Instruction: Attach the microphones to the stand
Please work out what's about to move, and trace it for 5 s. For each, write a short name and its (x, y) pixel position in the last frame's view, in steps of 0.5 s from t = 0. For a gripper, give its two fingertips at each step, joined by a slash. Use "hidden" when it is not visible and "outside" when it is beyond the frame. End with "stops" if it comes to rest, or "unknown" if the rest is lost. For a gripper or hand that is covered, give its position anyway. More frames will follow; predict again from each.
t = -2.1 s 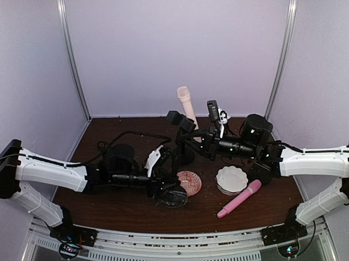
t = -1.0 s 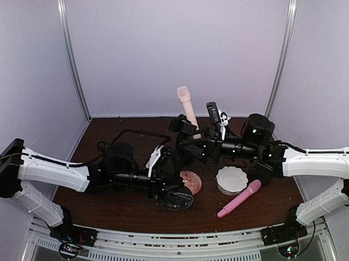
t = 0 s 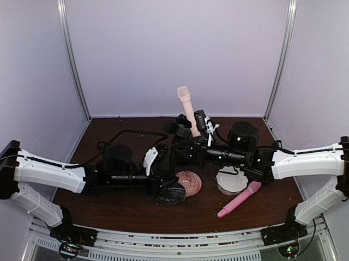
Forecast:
left gripper: (177, 180)/(176, 175) (178, 179)/(177, 174) (180, 183)/(179, 177) (178, 176)/(177, 171) (180, 186)/(179, 181) (180, 184)/(179, 179) (178, 185)/(178, 180) (175, 189)/(176, 184) (175, 187)/(176, 181) (176, 184)/(176, 179) (176, 182)/(175, 177)
right gripper: (171, 147)/(175, 144) (175, 155)/(182, 145) (171, 164)/(179, 150) (175, 174)/(181, 161) (178, 163)/(188, 148) (174, 167)/(181, 151) (177, 168)/(184, 153) (184, 171)/(189, 154) (179, 168)/(185, 154) (173, 164)/(180, 153) (173, 163)/(180, 153)

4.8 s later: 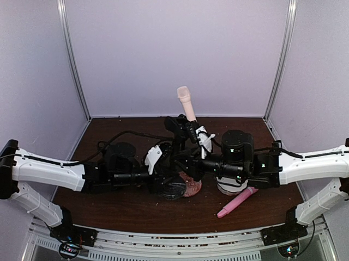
black microphone stand: (174, 159) (174, 169) (174, 173) (174, 170) (169, 161) (168, 167) (166, 174) (161, 183) (155, 190) stops
left gripper: (176, 177)/(175, 172) (175, 188)/(176, 182) (175, 192)/(176, 186) (174, 188)/(175, 183) (170, 174)/(169, 169) (165, 177)/(165, 168) (159, 180)/(161, 167) (147, 182)/(146, 165) (131, 179)/(124, 163) (124, 178)/(116, 163) (123, 181)/(117, 168)
right gripper: (170, 158)/(177, 152) (176, 168)/(183, 154) (176, 171)/(184, 155) (170, 168)/(179, 155) (166, 158)/(175, 151) (165, 166)/(172, 157) (164, 173)/(169, 164) (159, 183)/(164, 174) (152, 191)/(158, 184) (151, 191)/(159, 183) (154, 191)/(167, 176)

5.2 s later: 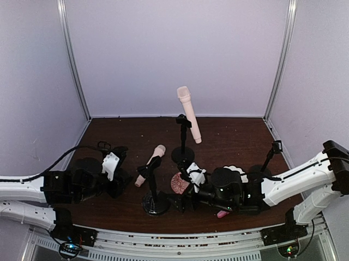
pale pink microphone: (151, 165) (151, 165) (151, 165) (150, 165) (148, 161) (143, 126) (148, 113) (169, 135) (169, 138) (166, 146) (165, 144)
left gripper: (128, 185)/(127, 173) (143, 184)/(143, 170) (146, 177)/(143, 168) (147, 175)/(139, 170) (144, 171)/(138, 168) (138, 144)/(132, 139) (142, 136)/(136, 132) (159, 161)/(153, 156) (163, 163)/(158, 157) (168, 162)/(163, 156) (170, 157)/(166, 152)
right gripper: (162, 195)/(178, 176) (177, 188)/(195, 174) (178, 189)/(195, 174) (178, 189)/(195, 174) (178, 189)/(196, 174) (179, 185)/(198, 170) (173, 163)/(190, 144) (166, 125)/(181, 114) (160, 130)/(174, 123) (154, 139)/(166, 133) (157, 140)/(169, 132)

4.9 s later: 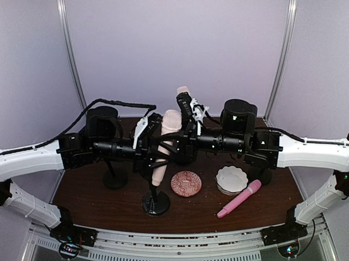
black microphone stand: (154, 188) (154, 188) (154, 188) (154, 188) (154, 188) (154, 188) (154, 188) (154, 188) (154, 187) (151, 188) (160, 195)
pale pink microphone: (166, 147) (164, 126) (163, 116) (163, 106) (167, 111) (177, 132) (179, 135) (181, 137) (181, 137) (175, 151) (162, 160)
left gripper: (170, 160)/(166, 155) (174, 137)/(169, 134) (176, 125)/(170, 122) (177, 112)/(171, 110) (174, 123)/(166, 115) (151, 160)/(141, 143) (149, 174)/(142, 158) (149, 178)/(147, 164) (149, 176)/(151, 163) (145, 180)/(148, 170) (152, 188)/(153, 179)
right gripper: (153, 140)/(165, 135) (185, 134)/(198, 116) (175, 138)/(187, 124) (165, 141)/(175, 133) (173, 144)/(181, 140) (186, 165)/(193, 161) (188, 167)/(195, 162) (189, 169)/(197, 163) (190, 169)/(197, 164) (185, 181)/(193, 175) (173, 189)/(181, 183)

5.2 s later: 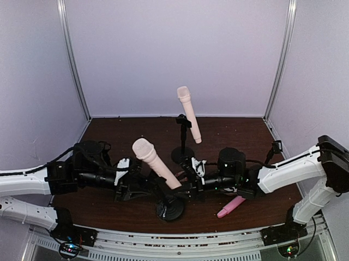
black microphone stand: (164, 198) (164, 197) (163, 197) (162, 197) (163, 198) (165, 198) (169, 201) (170, 201) (169, 201) (158, 188) (152, 167)
pale pink microphone: (157, 164) (153, 163) (151, 160) (151, 162) (152, 163) (158, 162) (171, 168) (172, 168) (172, 168) (161, 154) (156, 135)
left gripper: (155, 192)/(155, 183) (154, 191)/(153, 182) (153, 191)/(152, 181) (146, 182)/(141, 162) (141, 185)/(135, 166) (151, 189)/(147, 171) (151, 180)/(141, 156) (160, 173)/(150, 152) (166, 167)/(157, 149) (158, 150)/(150, 139) (155, 126)/(148, 120)
right gripper: (168, 193)/(177, 187) (164, 191)/(172, 184) (161, 188)/(171, 182) (163, 188)/(172, 182) (166, 188)/(175, 182) (171, 187)/(179, 178) (175, 195)/(181, 170) (179, 194)/(185, 166) (182, 192)/(189, 163) (184, 192)/(190, 165) (187, 192)/(193, 167)

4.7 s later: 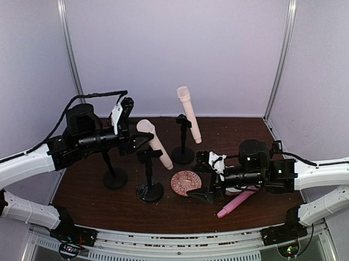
black microphone stand: (149, 177) (154, 158) (156, 149) stops
pale pink microphone: (154, 144) (157, 127) (159, 119) stops
bright pink microphone: (240, 198) (240, 198) (240, 198) (240, 198) (240, 198) (240, 199) (242, 201) (247, 205) (238, 195) (227, 185) (194, 157)
left gripper: (153, 136)/(146, 130) (156, 117)/(149, 111) (147, 108)/(138, 100) (131, 112)/(117, 103) (122, 132)/(112, 125) (113, 149)/(106, 143) (108, 148)/(97, 142) (105, 147)/(91, 142) (107, 147)/(93, 142) (109, 148)/(96, 142) (118, 148)/(107, 139)
right gripper: (187, 192)/(191, 167) (188, 191)/(194, 166) (190, 183)/(200, 164) (196, 174)/(210, 164) (213, 188)/(223, 179) (229, 201)/(235, 192) (232, 204)/(235, 196) (242, 213)/(243, 205) (233, 207)/(237, 200) (223, 200)/(229, 193) (193, 179)/(200, 173)

